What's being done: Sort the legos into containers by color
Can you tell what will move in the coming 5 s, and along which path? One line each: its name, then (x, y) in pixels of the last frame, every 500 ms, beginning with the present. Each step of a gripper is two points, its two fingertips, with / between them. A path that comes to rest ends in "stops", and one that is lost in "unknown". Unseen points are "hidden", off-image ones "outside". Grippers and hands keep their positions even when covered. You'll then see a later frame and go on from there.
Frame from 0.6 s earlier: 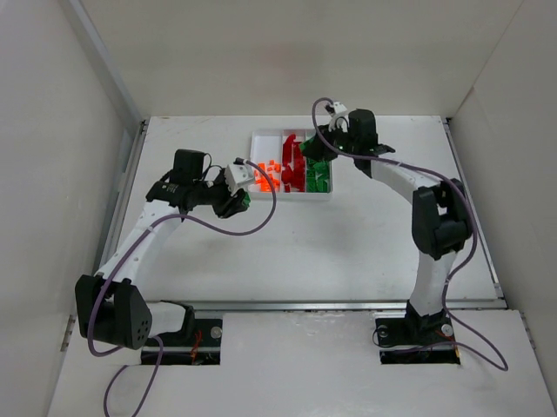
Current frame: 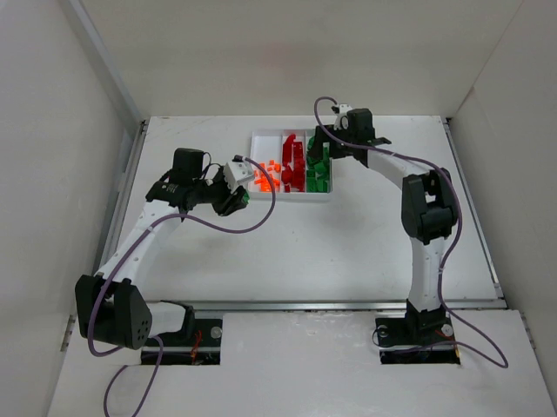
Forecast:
green lego brick: (245, 198) (247, 200) (248, 201) (247, 201) (251, 201) (274, 181) (299, 161) (310, 159) (322, 157) hidden hidden
green lego brick: hidden hidden hidden hidden hidden hidden hidden hidden (246, 194) hidden (259, 169)
robot's left gripper: (242, 195)/(246, 204) (244, 193)/(246, 203) (248, 199)/(249, 209) (248, 197)/(250, 208) (247, 198)/(249, 208) (244, 198)/(246, 208) (239, 195)/(242, 204) (246, 188)/(250, 196) (249, 188)/(251, 198) (249, 168)/(251, 180) (257, 166)/(259, 177)
robot's right gripper: (309, 153)/(330, 150) (275, 187)/(282, 157) (253, 208)/(251, 188) (246, 209)/(244, 191) (246, 204)/(245, 194) (281, 181)/(282, 171) (299, 153)/(304, 148) (308, 150)/(324, 147) (300, 160)/(316, 143) (264, 181)/(264, 169) (261, 171)/(257, 182)

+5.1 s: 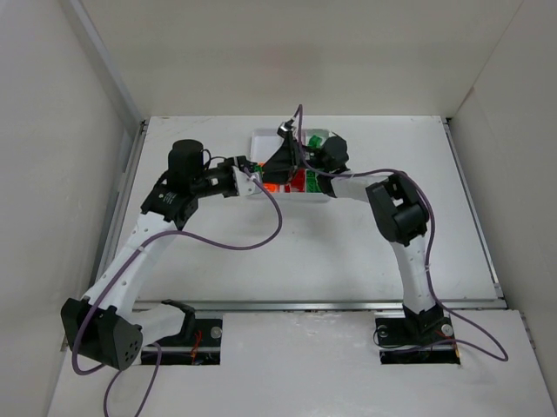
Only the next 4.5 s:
green lego brick: (259, 169) hidden hidden hidden (278, 160) (294, 156) (311, 152) (314, 152) stops
robot's left gripper: (258, 165)/(260, 177) (255, 167)/(258, 178) (262, 165)/(265, 176) (261, 160)/(267, 176) (233, 154)/(254, 184) (212, 161)/(240, 181) (209, 165)/(238, 183) (210, 164)/(238, 183) (169, 176)/(204, 176) (141, 194)/(173, 180)
robot's right gripper: (261, 170)/(257, 181) (263, 168)/(258, 176) (262, 171)/(258, 176) (261, 172)/(260, 172) (281, 161)/(280, 162) (315, 108)/(318, 107) (326, 138)/(328, 137) (319, 141)/(334, 133) (378, 122)/(407, 124) (427, 132)/(456, 144)

